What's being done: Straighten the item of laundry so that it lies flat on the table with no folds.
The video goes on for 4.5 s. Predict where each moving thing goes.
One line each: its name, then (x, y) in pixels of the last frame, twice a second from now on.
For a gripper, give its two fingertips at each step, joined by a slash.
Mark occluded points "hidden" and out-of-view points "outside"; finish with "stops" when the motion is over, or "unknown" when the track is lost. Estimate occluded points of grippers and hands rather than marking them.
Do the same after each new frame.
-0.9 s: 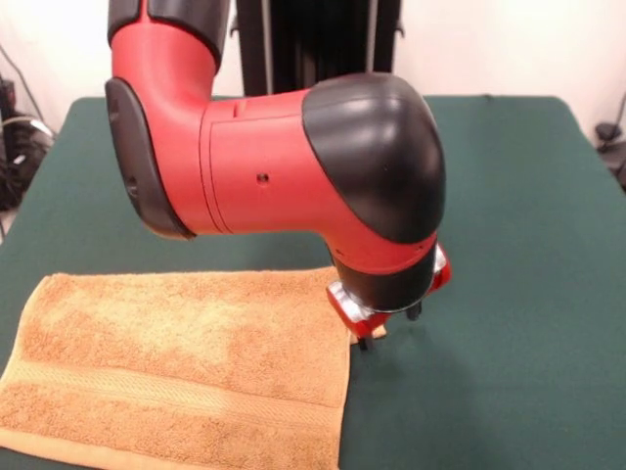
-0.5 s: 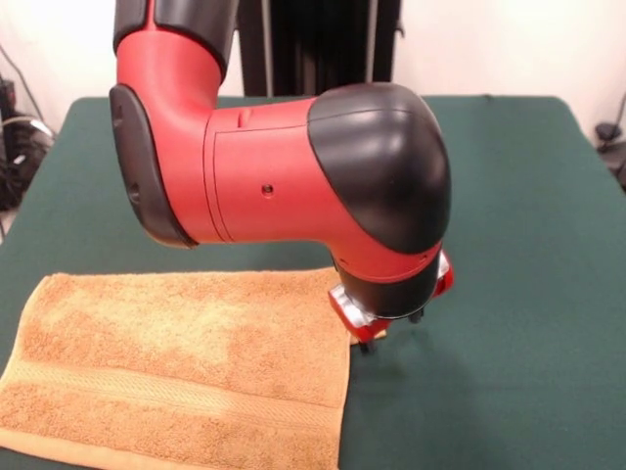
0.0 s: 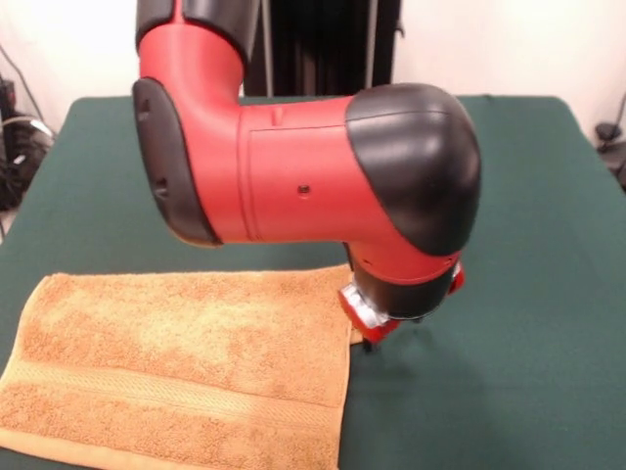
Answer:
orange towel: (184, 364) (184, 364) (180, 364) (173, 361) (170, 360) (178, 363) stops
gripper: (417, 322)/(383, 343) (415, 317)/(383, 338) (358, 314)/(325, 336) (338, 303)/(305, 325) (343, 298)/(310, 320) (356, 307)/(322, 331) (380, 341)/(346, 367) (403, 322)/(369, 349) (416, 282)/(385, 308) (402, 299)/(370, 324)

